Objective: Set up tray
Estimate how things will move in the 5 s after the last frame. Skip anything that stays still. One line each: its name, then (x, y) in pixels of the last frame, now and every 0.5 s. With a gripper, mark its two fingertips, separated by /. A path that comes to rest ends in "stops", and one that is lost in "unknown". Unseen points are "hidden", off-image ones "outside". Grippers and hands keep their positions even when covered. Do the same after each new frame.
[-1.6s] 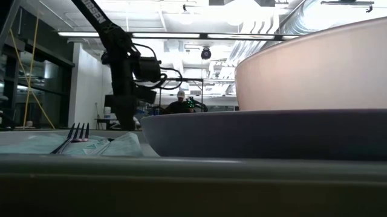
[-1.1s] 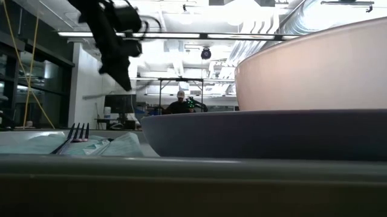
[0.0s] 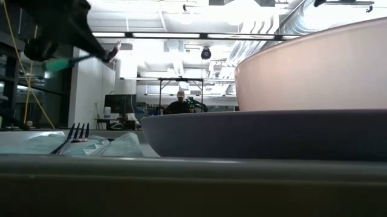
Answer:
iridescent spoon: (85, 57) (103, 54) (121, 50) (132, 45) (109, 49) (70, 84) (48, 121) (36, 129) (37, 124) (38, 119) (49, 135)
robot's left gripper: (103, 55)/(104, 55) (115, 32)/(116, 32) (129, 45)/(130, 45) (150, 40)/(151, 40) (121, 42)/(121, 42) (85, 81)/(85, 81) (38, 125)/(38, 125) (33, 116)/(34, 116) (61, 111)/(61, 111) (10, 112)/(10, 113) (21, 143)/(21, 143)
robot's right gripper: (314, 5)/(314, 5) (322, 19)/(322, 19) (321, 20)/(321, 20) (321, 20)/(321, 20) (322, 19)/(322, 19) (323, 17)/(323, 17) (326, 15)/(326, 15) stops

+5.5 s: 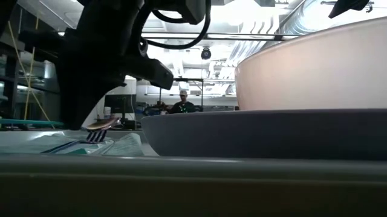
iridescent spoon: (63, 125) (67, 131) (70, 137) (73, 140) (73, 140) (73, 140) (73, 140) (74, 140) (76, 140) stops
metal fork: (76, 142) (83, 143) (90, 143) (94, 143) stops
robot's left gripper: (71, 128)/(71, 128) (68, 134)/(68, 135) (78, 137)/(88, 142) (72, 99)/(85, 106) (75, 96)/(75, 96) (69, 108)/(69, 108) (58, 134)/(58, 134) (54, 149)/(54, 149) (71, 144)/(71, 144) (86, 142)/(86, 142) (91, 119)/(91, 119)
robot's right gripper: (329, 17)/(329, 17) (329, 17)/(329, 17) (329, 17)/(329, 17) (336, 21)/(336, 21) stops

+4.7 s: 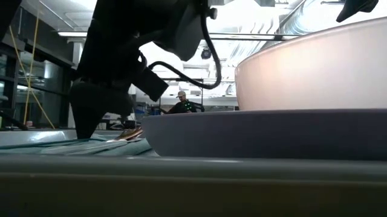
robot's left gripper: (84, 141)/(84, 141) (110, 90)/(110, 91) (108, 42)/(109, 43) (80, 39)/(80, 38) (66, 55)/(66, 54) (70, 47)/(70, 46) (66, 45)/(66, 44) (67, 43)/(67, 41) stops
robot's right gripper: (337, 21)/(337, 21) (338, 20)/(338, 20) (315, 3)/(315, 3) (239, 28)/(239, 28) (190, 2)/(190, 2) (159, 2)/(159, 2) (116, 5)/(116, 5) (128, 69)/(128, 70) (115, 76)/(113, 84) (155, 88)/(158, 88) (227, 101)/(227, 101)

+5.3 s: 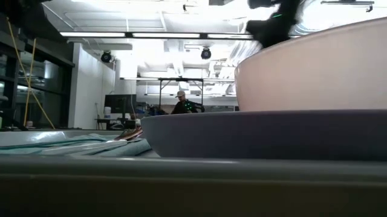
iridescent spoon: (79, 140) (79, 140) (79, 140) (79, 140) (79, 140) (79, 140) (79, 141) (79, 141) (86, 142) (111, 143) (128, 143)
metal fork: (97, 144) (97, 144) (97, 144) (97, 144) (97, 144) (97, 144) (94, 146) (90, 148) (99, 151) (135, 153) (154, 152)
metal knife: (102, 147) (102, 147) (102, 147) (102, 147) (102, 147) (102, 147) (99, 149) (95, 152) (106, 155) (148, 156) (169, 155)
light teal napkin: (80, 148) (80, 148) (80, 148) (80, 148) (80, 148) (80, 148) (79, 150) (78, 152) (84, 155) (105, 156) (117, 154)
purple-gray plate: (269, 134) (269, 134) (269, 134) (269, 134) (269, 134) (269, 134) (272, 136) (275, 138) (285, 140) (306, 141) (315, 141)
pink bowl: (317, 81) (317, 81) (317, 81) (317, 81) (317, 81) (317, 81) (321, 82) (325, 82) (333, 85) (349, 93) (356, 97)
blue mug: hidden hidden hidden hidden hidden hidden hidden hidden (281, 115) (300, 115) (308, 115)
robot's right gripper: (261, 76)/(261, 76) (347, 100)/(347, 100) (356, 136)/(357, 136) (338, 135)/(350, 142) (323, 131)/(335, 139) (317, 140)/(329, 148) (323, 147)/(329, 151) (326, 149)/(328, 150) (339, 151)/(341, 152) (367, 152)/(369, 153) (374, 154)/(377, 155)

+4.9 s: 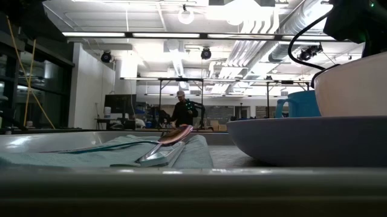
iridescent spoon: (126, 143) (138, 143) (118, 144) stops
metal fork: (151, 152) (166, 151) (144, 153) stops
metal knife: (166, 155) (180, 154) (158, 155) stops
light teal napkin: (115, 155) (124, 153) (110, 155) stops
blue mug: (308, 115) (308, 115) (293, 115) stops
robot's right gripper: (377, 155)/(379, 156) (370, 144)/(376, 145) (358, 126)/(366, 128) (320, 55)/(323, 58) outside (161, 13)/(161, 13) (143, 83)/(143, 83) (152, 91)/(152, 91) (136, 79)/(136, 79) (108, 62)/(108, 62) (96, 106)/(96, 106)

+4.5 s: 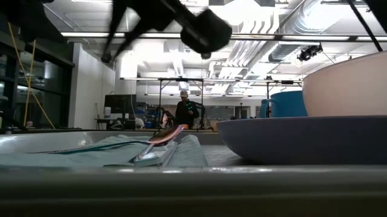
iridescent spoon: (118, 144) (118, 144) (118, 144) (118, 144) (118, 144) (118, 144) (117, 144) (115, 144) (113, 141) (112, 135) (105, 120)
metal knife: (158, 155) (158, 155) (158, 155) (158, 155) (158, 155) (158, 155) (158, 155) (158, 155) (161, 154) (169, 153) (169, 153)
robot's left gripper: (66, 43)/(65, 41) (66, 42)/(65, 41) (61, 42)/(59, 41) (60, 42)/(57, 41) (59, 42)/(57, 41) (57, 42)/(54, 40) stops
robot's right gripper: (108, 62)/(108, 62) (96, 106)/(96, 106) (101, 111)/(119, 119) (114, 117)/(133, 124) (115, 122)/(135, 128) (111, 136)/(131, 143) (120, 139)/(130, 142) (116, 145)/(126, 148) (117, 150)/(119, 151) (105, 143)/(105, 143) (80, 106)/(80, 106)

